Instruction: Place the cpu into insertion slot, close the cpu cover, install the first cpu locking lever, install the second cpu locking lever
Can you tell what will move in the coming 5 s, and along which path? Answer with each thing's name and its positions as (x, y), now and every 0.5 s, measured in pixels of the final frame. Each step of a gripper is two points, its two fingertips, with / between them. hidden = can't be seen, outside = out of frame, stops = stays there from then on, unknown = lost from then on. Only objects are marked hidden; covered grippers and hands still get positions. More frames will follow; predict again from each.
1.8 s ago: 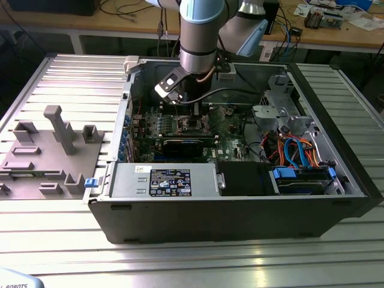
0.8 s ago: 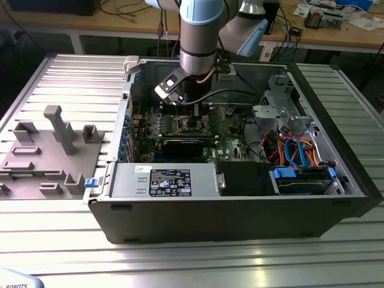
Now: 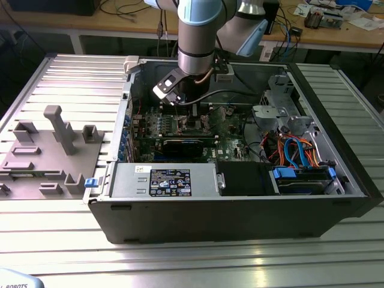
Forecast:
gripper: (191, 125)/(191, 125) (191, 123)/(191, 123) (193, 121)/(193, 121) (195, 119)/(195, 119) (197, 115)/(197, 114) (197, 112)/(197, 111) (198, 110)/(198, 110) (198, 108)/(198, 108) (198, 106)/(198, 106) (198, 103)/(198, 102) (199, 102)/(198, 102)

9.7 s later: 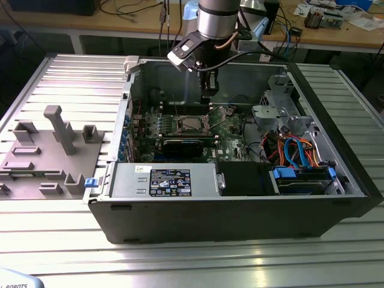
gripper: (205, 103)/(204, 103) (206, 103)/(206, 103) (206, 103)/(206, 103) (206, 103)/(206, 103) (208, 103)/(207, 103) (208, 103)/(208, 103) (210, 103)/(210, 103) (211, 103)/(211, 103) (212, 103)/(212, 103) stops

